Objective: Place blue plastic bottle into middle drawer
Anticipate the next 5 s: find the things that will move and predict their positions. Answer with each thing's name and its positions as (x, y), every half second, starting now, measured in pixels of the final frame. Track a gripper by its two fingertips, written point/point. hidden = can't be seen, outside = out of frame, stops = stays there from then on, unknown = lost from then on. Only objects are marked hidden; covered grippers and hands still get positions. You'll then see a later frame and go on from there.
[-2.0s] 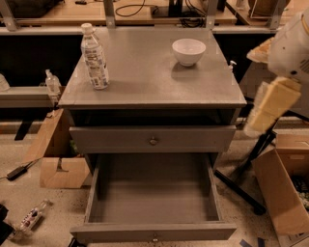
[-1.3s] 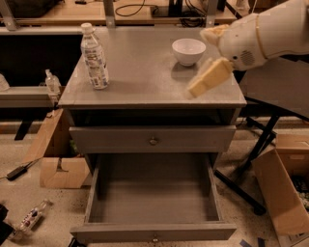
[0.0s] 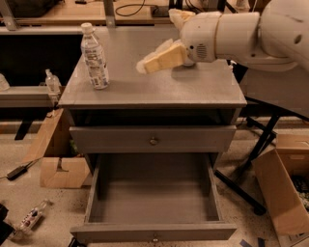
clear plastic bottle with white cap: (95, 59) (95, 59) (95, 59) (95, 59) (95, 59) (93, 59) (90, 58) (88, 55) (86, 52) (87, 65) (102, 94)
robot gripper with yellow padded fingers: (139, 68)/(170, 12) (112, 56)/(146, 11) (93, 56)/(125, 17) (82, 63)/(111, 28) (76, 72)/(104, 41) (73, 66)/(89, 45) (73, 61)/(82, 45) (71, 58)/(81, 42) (69, 55)/(79, 38) (67, 70)/(81, 50) (84, 99)/(97, 77)

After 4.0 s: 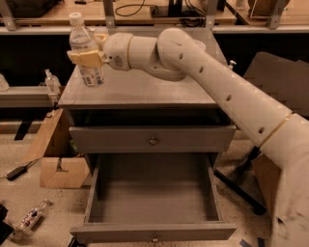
clear plastic bottle with white cap: (86, 52) (87, 65) (102, 94) (124, 123) (129, 129) (127, 151) (127, 166) (127, 177) (127, 187) (126, 194) (126, 193)
robot gripper with yellow padded fingers: (69, 55)/(79, 38) (67, 70)/(81, 50) (84, 99)/(97, 77) (107, 128)/(118, 108) (114, 133)/(124, 114) (114, 154)/(122, 137) (115, 171)/(122, 153) (116, 183)/(122, 165) (116, 192)/(122, 175) (117, 198)/(122, 182) (116, 199)/(122, 181)

